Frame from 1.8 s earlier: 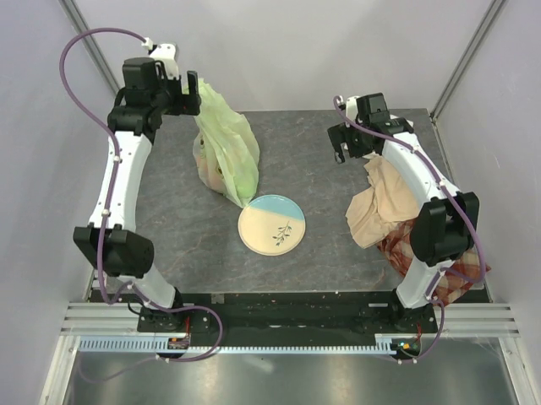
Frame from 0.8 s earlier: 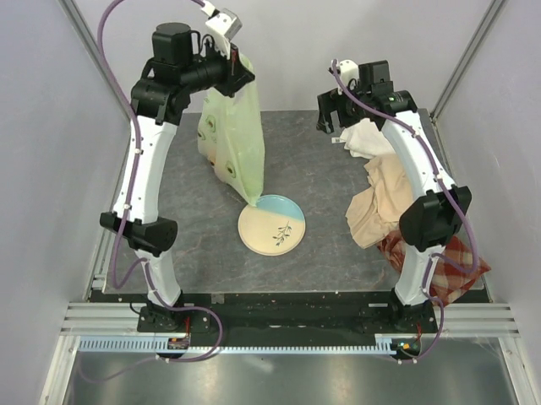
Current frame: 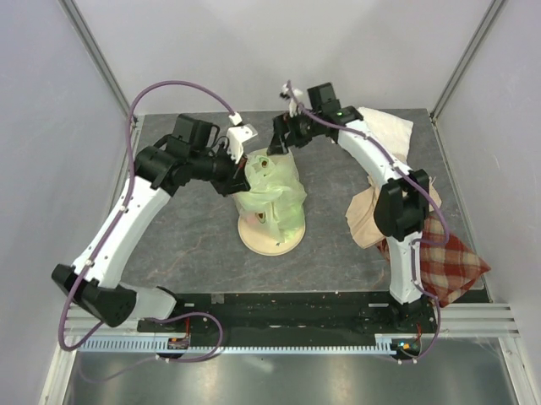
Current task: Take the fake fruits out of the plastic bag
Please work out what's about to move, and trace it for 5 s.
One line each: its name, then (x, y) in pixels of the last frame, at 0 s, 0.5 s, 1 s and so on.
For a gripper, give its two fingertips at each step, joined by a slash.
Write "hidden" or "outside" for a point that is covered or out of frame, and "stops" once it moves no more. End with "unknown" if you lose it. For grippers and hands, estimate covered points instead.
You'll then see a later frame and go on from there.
light green plastic bag: (270, 194) (269, 195) (263, 181) (250, 161) (241, 162) (243, 165) (241, 159) (243, 140) (264, 127) (276, 137) (270, 146)
yellow mango: hidden hidden hidden hidden (267, 169) (267, 169) (267, 166) (271, 154) (280, 146) (284, 149) hidden
green apple: hidden hidden hidden (251, 208) (220, 208) (220, 208) (219, 205) (222, 189) hidden hidden hidden
pink peach: (256, 219) (255, 218) (248, 211) (242, 202) hidden hidden hidden (231, 165) hidden (266, 120) (268, 121)
robot's left gripper: (250, 188)/(250, 188) (245, 198)/(245, 198) (233, 162)/(233, 162) (249, 76)/(249, 76) (231, 165)/(231, 165) (222, 194)/(222, 194) (218, 186)/(218, 186) (204, 127)/(204, 127) (211, 48)/(211, 48) (224, 180)/(224, 180) (224, 180)/(224, 180)
robot's right gripper: (269, 152)/(284, 144) (262, 172)/(267, 170) (273, 125)/(273, 125) (313, 58)/(313, 58) (302, 111)/(318, 110) (250, 128)/(264, 117) (243, 110)/(252, 105) (288, 72)/(288, 72) (317, 47)/(317, 47) (332, 146)/(345, 143) (292, 134)/(303, 121)

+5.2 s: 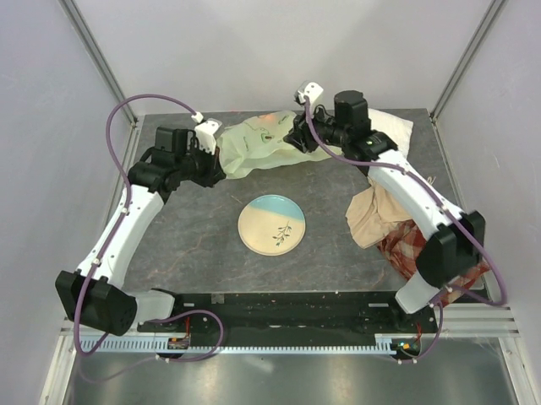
light green plastic bag: (270, 144) (262, 144) (261, 146) (260, 148) (260, 147) (264, 143) (265, 143) (267, 144) (268, 146) stops
robot's right gripper: (284, 139)/(289, 133) (275, 157)/(279, 153) (273, 159)/(277, 155) (267, 152)/(278, 144) (264, 144)/(285, 134) (274, 139)/(287, 134) (292, 134)/(294, 134) (275, 141)/(282, 137) (282, 162)/(287, 159) (294, 180)/(299, 176) (283, 164)/(289, 149)

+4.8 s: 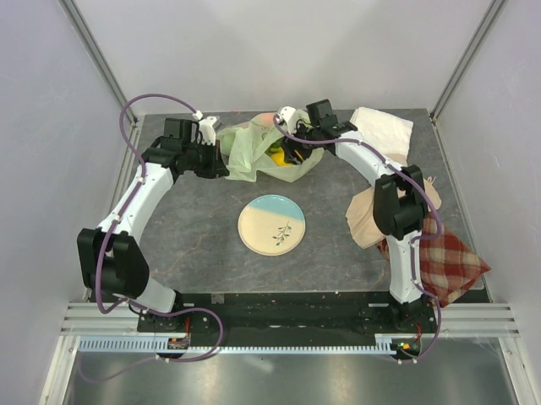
yellow mango: (282, 159) (282, 159) (279, 169) (277, 183) (274, 196) (274, 201) (273, 204) (272, 210) (266, 217) (272, 210) (269, 213)
robot's right gripper: (285, 161)/(292, 149) (281, 165)/(285, 149) (283, 170)/(286, 156) (282, 145)/(290, 132) (266, 200)/(271, 186) (265, 213)/(273, 201) (264, 210)/(271, 197) (267, 205)/(277, 186) (267, 169)/(272, 161) (269, 154)/(280, 145) (259, 152)/(274, 143)

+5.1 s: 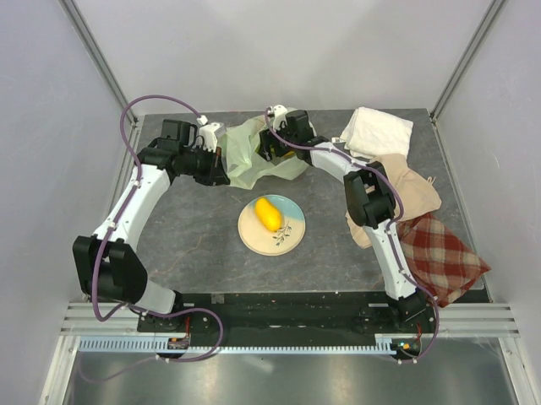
light green plastic bag: (267, 151) (266, 150) (264, 150) (264, 151) (265, 145) (268, 140) stops
green apple: (263, 149) hidden hidden hidden hidden (267, 182) (254, 223) (245, 226) (245, 219) (248, 218) (249, 221)
robot's left gripper: (229, 182)/(229, 182) (229, 182)/(229, 182) (227, 181)/(227, 181) (225, 181)/(225, 181) (221, 155)/(221, 155) stops
robot's right gripper: (259, 154)/(273, 145) (251, 146)/(264, 140) (247, 148)/(260, 141) (249, 149)/(259, 144) (267, 128)/(276, 122) (259, 194)/(266, 184) (249, 235)/(254, 222) (240, 229)/(245, 216) (241, 221)/(246, 207) (245, 222)/(249, 207) (243, 229)/(250, 205)

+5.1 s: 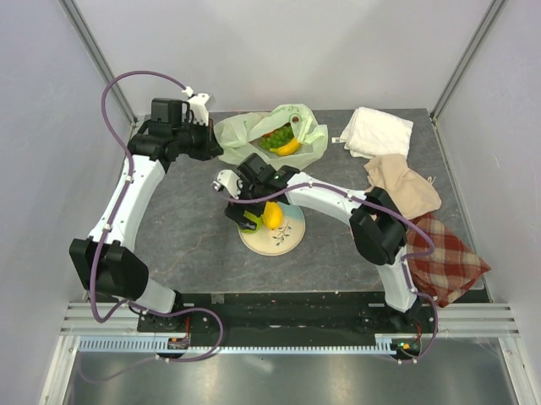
light green plastic bag: (271, 138) (273, 141) (272, 145) (277, 146) (292, 151) (298, 151) (298, 147) (296, 147) (298, 145) (296, 142) (297, 139)
green grape bunch: (276, 138) (277, 139) (275, 143) (286, 146) (304, 155) hidden hidden (305, 147) (308, 145) stops
yellow banana: (285, 148) (286, 148) (284, 150) (292, 152) (320, 157) (327, 158) (320, 158) (322, 154) (323, 152) (326, 149) hidden
orange fruit: (268, 131) (270, 131) hidden hidden (301, 145) hidden hidden (297, 135) (298, 133) (295, 134) (293, 133)
robot's left gripper: (222, 151)/(222, 151) (225, 148)/(225, 148) (227, 159)/(227, 159) (223, 168)/(223, 168) (231, 167)/(231, 167) (248, 165)/(248, 165) (249, 167)/(249, 167) (247, 166)/(247, 166) (247, 159)/(247, 159) stops
robot's right gripper: (241, 228)/(248, 204) (241, 184)/(253, 162) (267, 153)/(275, 141) (317, 168)/(329, 159) (321, 166)/(331, 154) (304, 167)/(316, 153) (298, 154)/(307, 144) (304, 137)/(307, 134) (298, 134)/(304, 128) (295, 141)/(310, 130) (296, 139)/(309, 133)

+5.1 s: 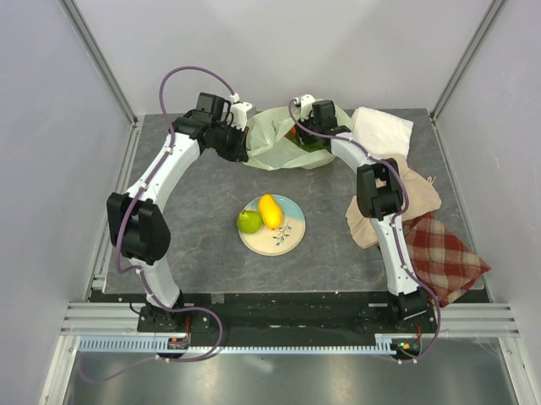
green grape bunch: (311, 143) (311, 142) (304, 139) (303, 156) (302, 183) (299, 208) (299, 212) (293, 207) (292, 215) (294, 228) (295, 240)
orange fruit: (292, 132) (299, 128) (300, 127) (302, 128) stops
robot's left gripper: (248, 159)/(248, 159) (248, 157)/(248, 157) (247, 154)/(247, 154) (246, 147)/(246, 147) (247, 140)/(247, 140) (244, 141)/(244, 141) (246, 143)/(246, 143) (246, 143)/(246, 143) (248, 144)/(248, 144) (248, 152)/(248, 152) (248, 151)/(248, 151)
robot's right gripper: (298, 139)/(305, 134) (304, 134)/(306, 133) (300, 124)/(301, 123) (305, 112)/(306, 112) (291, 173)/(291, 172) (291, 201)/(292, 200) (294, 204)/(294, 204) (288, 196)/(288, 196) (287, 191)/(288, 191) (287, 223)/(287, 223) (288, 232)/(288, 232)

